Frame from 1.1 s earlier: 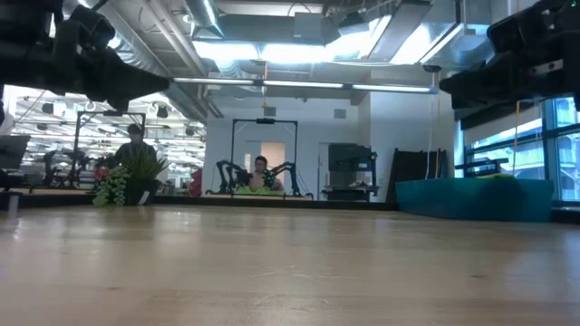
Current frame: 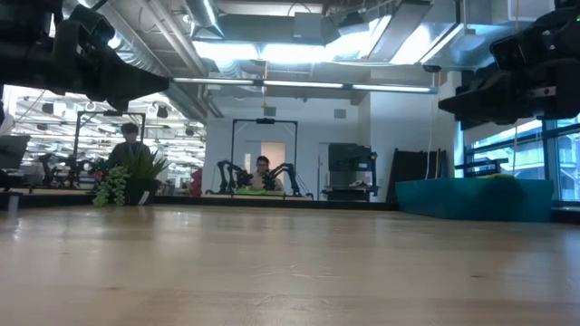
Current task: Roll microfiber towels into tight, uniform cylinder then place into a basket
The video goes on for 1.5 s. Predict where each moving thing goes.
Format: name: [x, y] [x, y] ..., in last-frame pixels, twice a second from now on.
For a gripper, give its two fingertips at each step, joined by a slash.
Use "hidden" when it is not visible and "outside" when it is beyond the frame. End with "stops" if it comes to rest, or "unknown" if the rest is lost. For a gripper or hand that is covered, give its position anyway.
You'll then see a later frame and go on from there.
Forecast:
robot's right gripper: [438, 106]/[438, 106] [455, 92]/[454, 92] [457, 83]/[457, 83] [457, 83]/[457, 83]

